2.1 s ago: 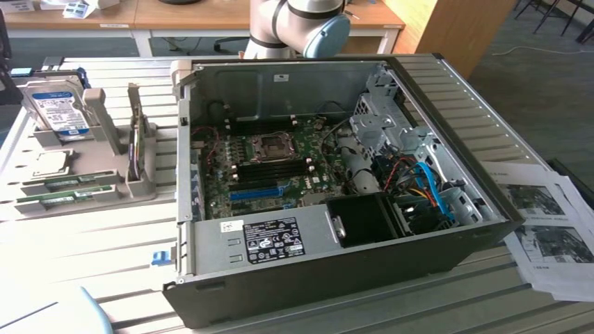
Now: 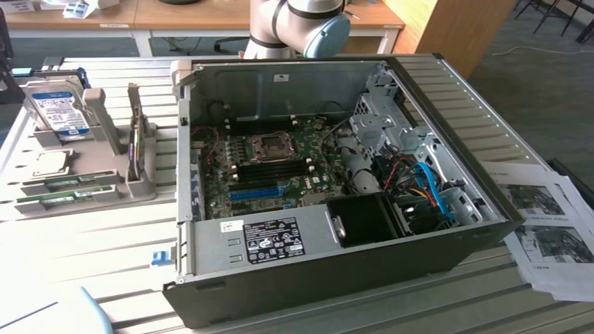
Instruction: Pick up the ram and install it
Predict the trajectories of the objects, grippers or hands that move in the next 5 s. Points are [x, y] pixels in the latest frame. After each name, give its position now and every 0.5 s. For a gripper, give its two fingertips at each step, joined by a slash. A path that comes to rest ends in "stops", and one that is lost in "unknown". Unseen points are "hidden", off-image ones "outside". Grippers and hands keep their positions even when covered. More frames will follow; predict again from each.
robot gripper: [13, 102]/[15, 98] [13, 102]/[15, 98] [14, 104]/[16, 100] [16, 106]/[17, 102] [17, 109]/[19, 105] [19, 111]/[20, 108] [20, 114]/[22, 110] [21, 116]/[23, 112] [23, 118]/[25, 114] [24, 120]/[26, 116] [25, 122]/[27, 118]

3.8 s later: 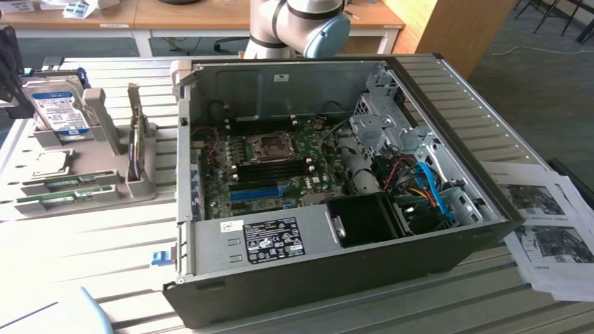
robot gripper: [22, 117]/[24, 113] [24, 119]/[25, 115] [25, 121]/[27, 117] [26, 123]/[28, 119] [27, 124]/[29, 121] [28, 126]/[30, 122] [29, 128]/[31, 124] [30, 130]/[32, 126] [32, 132]/[33, 128] stops

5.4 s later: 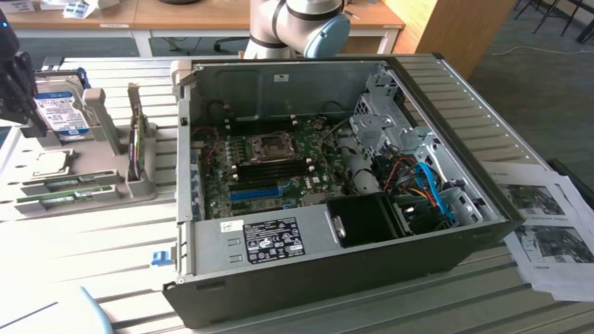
robot gripper: [35, 136]/[37, 133] [36, 138]/[38, 134] [37, 140]/[39, 136] [39, 142]/[40, 138] [40, 143]/[42, 139] [41, 144]/[43, 141] [42, 146]/[44, 143] [44, 148]/[46, 145] [45, 150]/[47, 146] stops

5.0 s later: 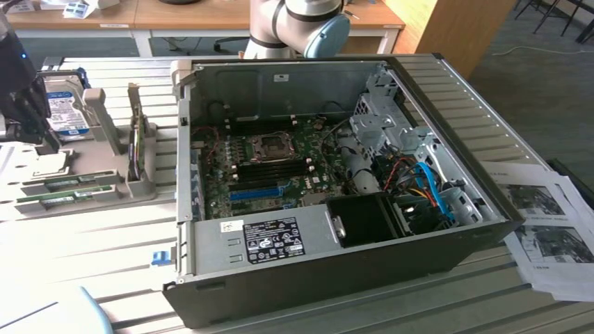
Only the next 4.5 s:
robot gripper: [48, 153]/[50, 149] [50, 156]/[52, 152] [51, 158]/[53, 154] [53, 160]/[55, 157] [55, 162]/[57, 159] [57, 165]/[59, 161] [59, 168]/[61, 164] [61, 170]/[63, 166] stops

